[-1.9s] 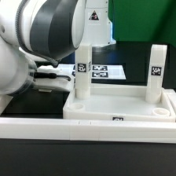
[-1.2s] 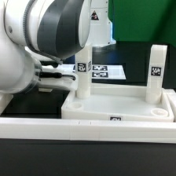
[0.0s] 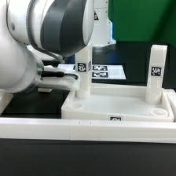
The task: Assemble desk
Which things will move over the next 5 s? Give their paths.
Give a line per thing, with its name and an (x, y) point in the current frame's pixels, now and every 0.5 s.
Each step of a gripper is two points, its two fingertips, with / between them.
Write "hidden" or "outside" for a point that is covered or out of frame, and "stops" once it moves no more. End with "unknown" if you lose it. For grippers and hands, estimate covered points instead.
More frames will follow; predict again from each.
white desk leg: (48, 83) (44, 78) (38, 60) (34, 59) (26, 54) (22, 59) (29, 60) (53, 62) (77, 63) (90, 69) (112, 79)
gripper: (37, 84)/(48, 85) (32, 79)/(44, 79) (26, 60)/(38, 60) (23, 60)/(35, 60) (12, 49)/(26, 49) (7, 39)/(22, 39) (16, 41)/(31, 41) (32, 38)/(48, 39) (66, 40)/(83, 42) (75, 43)/(93, 44) (103, 48)/(123, 48)

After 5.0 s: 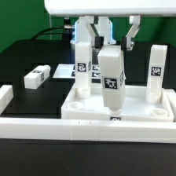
white desk leg: (112, 79) (125, 76) (139, 74) (151, 68) (154, 67) (168, 69) (169, 72) (168, 75) (168, 77) (165, 78) (164, 80)
gripper: (103, 48)/(123, 48) (119, 43)/(139, 43) (135, 40)/(156, 40) (145, 35)/(165, 35) (146, 35)/(166, 35) (162, 37)/outside (164, 39)/outside (165, 43)/outside (164, 46)/outside (160, 47)/outside (161, 50)/outside

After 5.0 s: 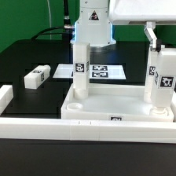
white desk leg: (164, 80) (169, 84) (170, 84) (170, 84) (170, 84) (170, 84) (170, 84) (170, 84) (170, 84) (170, 84) (169, 84)
white desk top: (117, 104) (119, 105) (120, 105) (121, 105) (121, 105) (121, 105) (121, 105) (121, 105) (121, 105) (121, 105) (120, 105)
gripper: (161, 50)/outside (166, 55)/outside (163, 54)/outside (155, 54)/outside (152, 32)/outside (147, 39)/outside (139, 40)/outside (152, 46)/outside (156, 52)/outside (158, 64)/outside (166, 66)/outside

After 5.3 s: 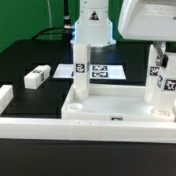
white desk leg: (166, 84) (168, 84) (169, 84) stops
white desk top: (117, 105) (119, 105) (120, 105) (122, 106) (122, 106) (122, 106) (122, 106) (121, 105) (120, 105) (121, 106) (121, 106)
gripper: (166, 66)/outside (168, 64)/outside (169, 64)/outside (169, 64)/outside (161, 62)/outside (157, 64)/outside (157, 66)/outside (160, 67)/outside (167, 67)/outside stops

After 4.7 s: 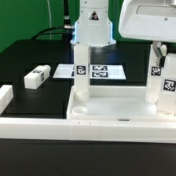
white desk leg: (170, 84) (169, 85) (169, 85) (169, 86) (169, 86) (169, 86) (169, 86) (169, 87) (168, 87) (165, 87) (162, 87)
white desk top: (121, 106) (121, 106) (122, 106) (122, 107) (122, 107) (122, 107) (122, 107) (121, 107) (121, 107) (119, 106) (117, 106)
gripper: (166, 66)/outside (167, 66)/outside (167, 68)/outside (165, 67)/outside (156, 66)/outside (156, 68)/outside (156, 68)/outside (165, 69)/outside (163, 69)/outside (161, 69)/outside (159, 68)/(174, 71)

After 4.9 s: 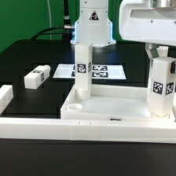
gripper: (160, 68)/(174, 71) (150, 67)/outside (147, 68)/outside (148, 70)/outside (154, 71)/(174, 70) (155, 70)/(171, 71) (153, 71)/(171, 72) (155, 71)/(171, 74) (149, 70)/outside (150, 71)/outside (149, 73)/outside

